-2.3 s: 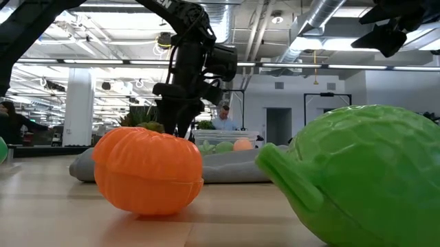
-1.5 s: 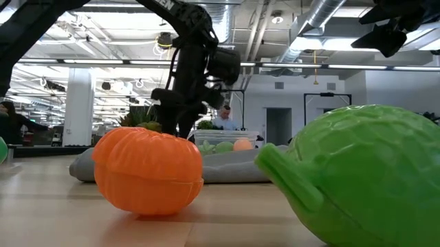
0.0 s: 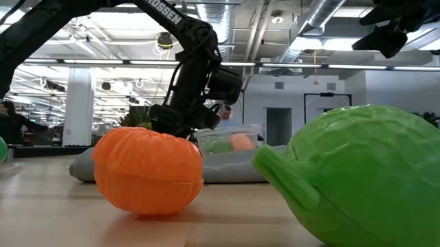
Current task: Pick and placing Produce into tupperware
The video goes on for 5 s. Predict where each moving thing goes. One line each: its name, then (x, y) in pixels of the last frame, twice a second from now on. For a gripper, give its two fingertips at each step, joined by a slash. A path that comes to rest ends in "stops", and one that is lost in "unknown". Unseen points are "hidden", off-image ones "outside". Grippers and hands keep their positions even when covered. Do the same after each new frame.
robot's left gripper: (170, 155)/(157, 157) (164, 153)/(151, 155) (162, 154)/(150, 155) (161, 156)/(148, 155) (158, 158)/(141, 155) (167, 160)/(153, 160) (158, 157)/(143, 157) (156, 163)/(141, 164) (156, 163)/(144, 164) (163, 150)/(152, 151) (203, 108)/(204, 105)

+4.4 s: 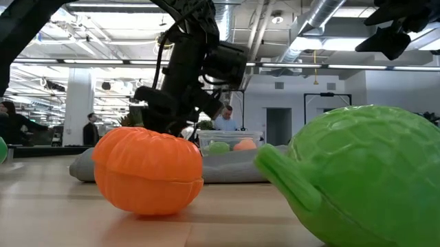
dark green toy vegetable: hidden (206, 93) (219, 81) (229, 75) (229, 92) (227, 118) (225, 123) (224, 123) (225, 122) (228, 120) (230, 147)
robot's left gripper: (160, 154)/(149, 155) (193, 119)/(190, 117) (221, 89)/(227, 86) (232, 84)/(240, 81) (227, 98)/(237, 95) (225, 128)/(235, 127) (223, 130)/(234, 128) (223, 130)/(233, 128) (223, 130)/(234, 128) (227, 129)/(238, 126) (224, 129)/(239, 126)
robot's right gripper: (367, 25)/(356, 50) (367, 25)/(356, 50) (366, 24)/(356, 50) (365, 24)/(357, 51) (362, 27)/(356, 52) (360, 36)/(355, 60) (353, 49)/(349, 72) stops

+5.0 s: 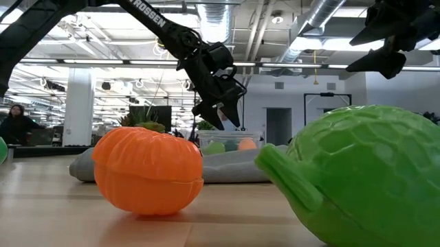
robot's left gripper: (224, 129)/(239, 126) (231, 112)/(243, 99) (194, 105)/(201, 83) (189, 84)/(191, 64) (153, 48)/(160, 32) (72, 61)/(86, 35) (54, 79)/(75, 57) (42, 86)/(43, 61) outside/(1, 70) outside outside
robot's right gripper: (352, 46)/(348, 70) (352, 46)/(348, 70) (352, 46)/(347, 69) (356, 42)/(350, 68) (358, 38)/(350, 65) (353, 32)/(345, 58) (354, 32)/(345, 58) (354, 33)/(345, 59) (358, 33)/(347, 60) stops

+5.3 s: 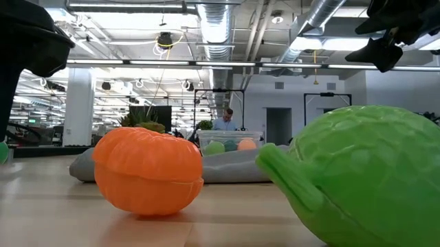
green toy pepper: (2, 151) (1, 151) (1, 150) (1, 150) (1, 150) (1, 150) (1, 150) (20, 127) (39, 104) (74, 88) (135, 82)
robot's left gripper: outside outside outside outside outside outside outside outside outside (86, 103)/(99, 89) (140, 96)/(154, 86)

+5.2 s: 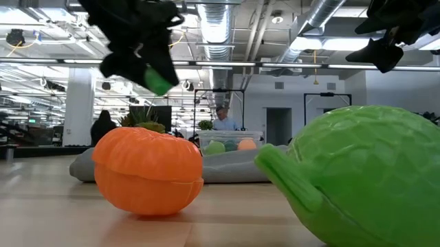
green toy pepper: (159, 80) (192, 83) (195, 86) (211, 98) (225, 114) (225, 124) (221, 131) (219, 137) stops
robot's left gripper: (161, 94)/(175, 86) (194, 92)/(206, 85) (198, 94)/(209, 87) (208, 104)/(218, 98) (228, 121)/(238, 117) (227, 130)/(237, 126) (223, 133)/(234, 129) (224, 133)/(238, 129) (228, 98)/(240, 90) (217, 39)/(226, 25) (188, 26)/(197, 12)
robot's right gripper: (358, 33)/(348, 60) (358, 33)/(348, 60) (355, 35)/(347, 61) (347, 41)/(343, 65) (343, 49)/(341, 72) (343, 52)/(341, 74) (344, 53)/(341, 75) (344, 52)/(341, 75) (345, 52)/(342, 75) (371, 38)/(356, 68) (404, 34)/(383, 74)

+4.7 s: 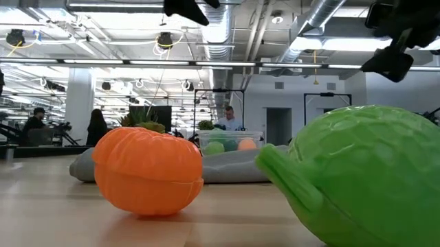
robot's left gripper: (209, 26)/(218, 10) (172, 36)/(179, 25) (142, 44)/(143, 38) (128, 37)/(130, 33) (127, 35)/(130, 32) (127, 35)/(131, 31) (124, 36)/(128, 34) stops
robot's right gripper: (378, 36)/(363, 69) (410, 19)/(393, 68) outside outside outside outside outside outside outside/(439, 178) outside/(439, 178) outside/(430, 175)

